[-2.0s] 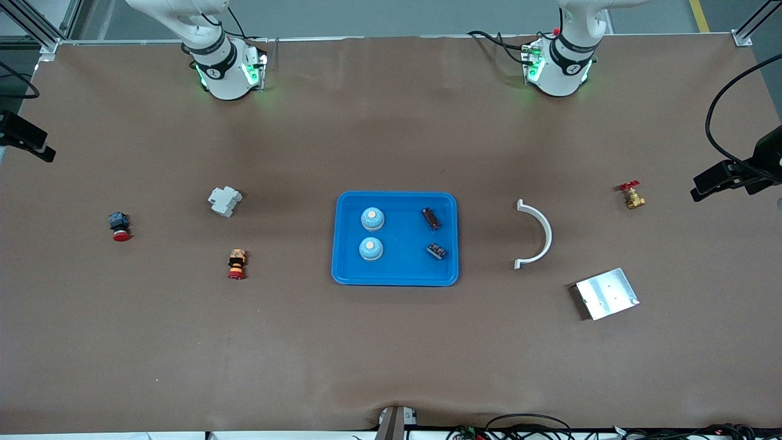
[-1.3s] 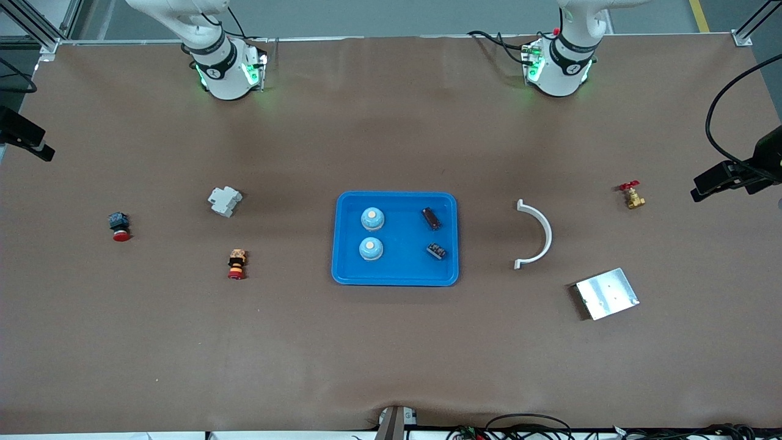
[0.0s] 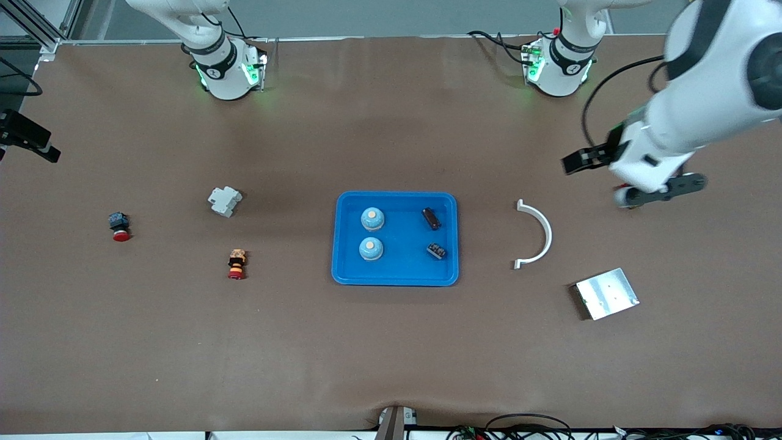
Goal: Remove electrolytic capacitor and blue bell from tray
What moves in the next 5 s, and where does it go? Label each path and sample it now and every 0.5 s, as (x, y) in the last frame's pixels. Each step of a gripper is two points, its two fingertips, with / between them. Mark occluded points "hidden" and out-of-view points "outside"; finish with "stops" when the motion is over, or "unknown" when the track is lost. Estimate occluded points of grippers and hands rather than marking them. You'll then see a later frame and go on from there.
robot's left gripper: (567, 171)/(610, 161) (492, 199)/(529, 183) (454, 221)/(482, 197) (437, 240)/(458, 212) (422, 244)/(440, 217) (423, 246)/(440, 218) (419, 237)/(437, 212) stops
robot's right gripper: (5, 158)/(57, 159) (9, 161)/(60, 161) (41, 163)/(88, 163) (103, 170)/(146, 171) (156, 177)/(198, 180) (201, 184)/(240, 191) (238, 190)/(275, 200) (263, 194)/(299, 206) (283, 199)/(317, 211) (308, 202)/(341, 213) (340, 198)/(371, 209)

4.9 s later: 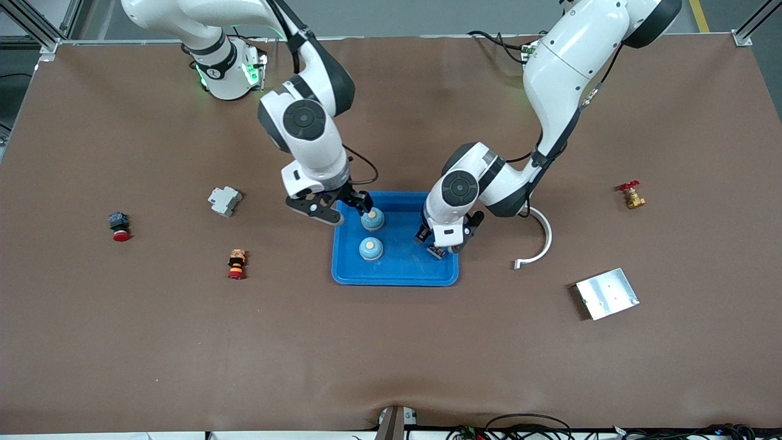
robot's left gripper: (420, 237)/(437, 214) (425, 231)/(430, 223) (424, 235)/(430, 227) (440, 244)/(447, 236) (472, 249)/(479, 241) (520, 258)/(529, 252) (549, 262)/(560, 259) (546, 257)/(557, 257) (564, 244)/(575, 246) (562, 238)/(573, 240) (561, 236)/(571, 239)
robot's right gripper: (328, 201)/(360, 212) (357, 198)/(386, 209) (358, 202)/(386, 214) (360, 206)/(388, 217) (361, 212)/(389, 222) (358, 215)/(387, 225) (362, 218)/(382, 225) (363, 219)/(382, 225) (356, 219)/(375, 226) (325, 218)/(346, 225) (280, 215)/(304, 220)

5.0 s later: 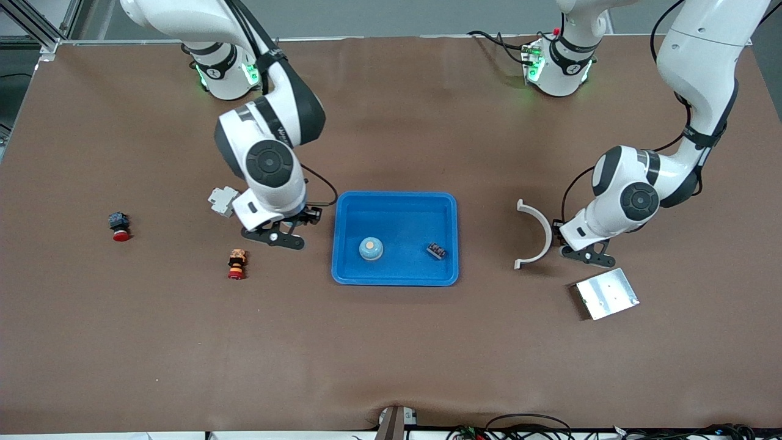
light blue bell: hidden (247, 206) (186, 194) (142, 188) (132, 188) (131, 185) (147, 182) (155, 182) (149, 183) (150, 186) (154, 190)
robot's left gripper: (561, 236)/(571, 239) (564, 238)/(574, 241) (558, 237)/(578, 242) (554, 238)/(585, 247) (534, 243)/(568, 241) (488, 248)/(514, 226) (452, 253)/(471, 225) (432, 263)/(447, 234) (427, 262)/(440, 234) stops
robot's right gripper: (280, 215)/(304, 220) (233, 206)/(259, 208) (177, 195)/(204, 194) (128, 192)/(154, 188) (117, 193)/(141, 188) (117, 190)/(140, 184) (135, 185)/(157, 181) (143, 186)/(164, 182) (136, 186)/(157, 182) (137, 190)/(158, 186) (142, 193)/(162, 188)

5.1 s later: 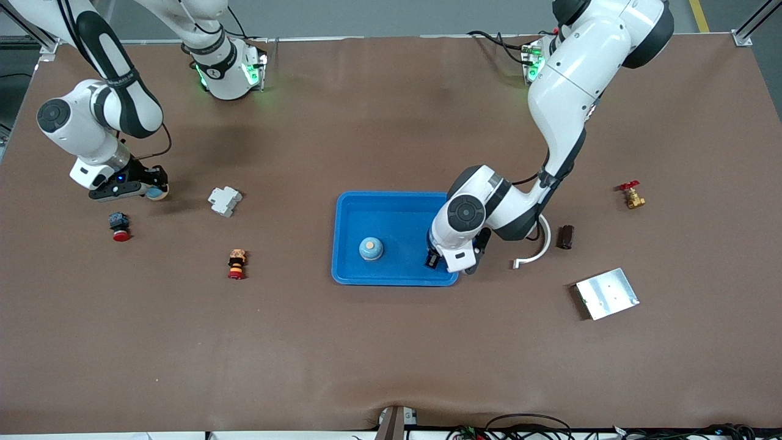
black capacitor with grey stripe: (436, 253) (454, 255) (472, 257) (497, 255) (506, 244) (503, 233) hidden hidden hidden hidden hidden
robot's left gripper: (430, 260)/(440, 239) (434, 262)/(438, 252) (467, 261)/(473, 250) (505, 257)/(516, 252) (522, 259)/(534, 256) (506, 235)/(518, 234) (512, 230)/(524, 231) (515, 231)/(526, 233) (510, 236)/(522, 238) (517, 238)/(528, 240) (519, 239)/(530, 241)
robot's right gripper: (143, 193)/(163, 189) (148, 196)/(168, 192) (147, 197)/(170, 192) (140, 201)/(171, 194) (152, 205)/(181, 199) (158, 211)/(188, 206) (150, 214)/(179, 210) (142, 217)/(171, 216) (139, 220)/(168, 223) (181, 217)/(211, 222) (235, 205)/(267, 215)

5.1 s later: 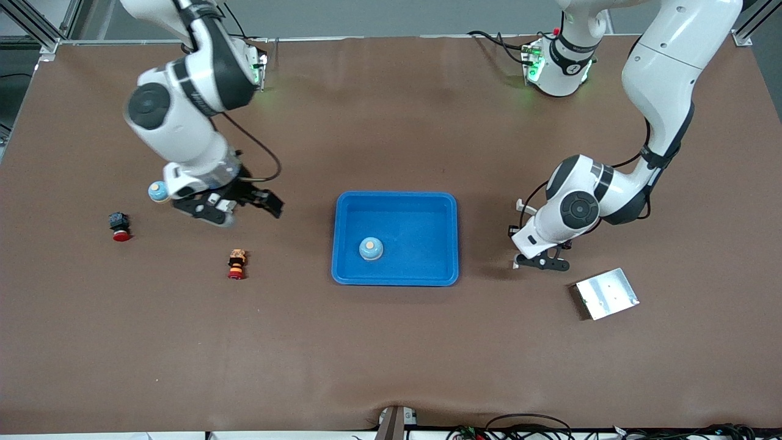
robot's left gripper: (519, 240)/(532, 241) (512, 239)/(543, 242) (515, 240)/(548, 242) (564, 233)/(601, 233) (640, 211)/(678, 212) (663, 192)/(704, 191) (681, 190)/(723, 189) (699, 224)/(747, 221) (686, 221)/(733, 218) (692, 215)/(740, 211) (696, 213)/(745, 210)
robot's right gripper: (247, 204)/(279, 215) (303, 215)/(334, 229) (330, 233)/(360, 248) (339, 235)/(369, 250) (353, 236)/(382, 248) (357, 236)/(386, 249) (360, 236)/(388, 248) (357, 239)/(386, 250) (356, 242)/(384, 252) (360, 245)/(379, 252) (356, 245)/(376, 254)

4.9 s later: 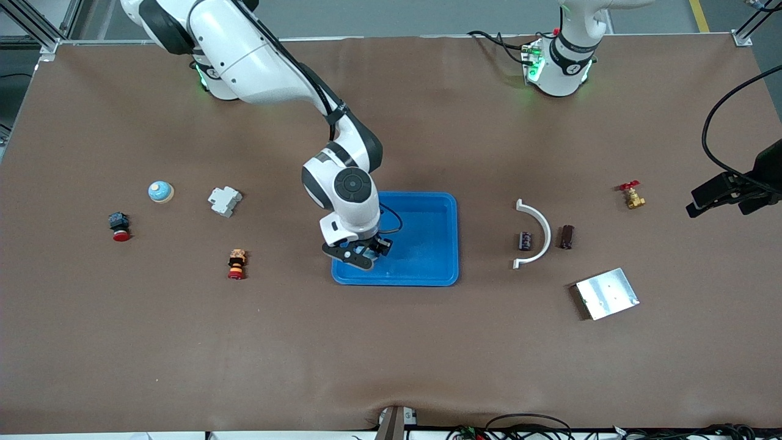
light blue bell: (369, 251) (354, 259) (312, 262) (290, 258) (261, 248) (218, 234) (206, 240) (197, 246) (206, 248) stops
robot's right gripper: (358, 246)/(377, 253) (339, 250)/(360, 259) (296, 257)/(320, 263) (279, 254)/(303, 259) (248, 244)/(273, 246) (202, 230)/(229, 231) (195, 239)/(220, 239) (181, 245)/(204, 244) (193, 246)/(215, 244) stops

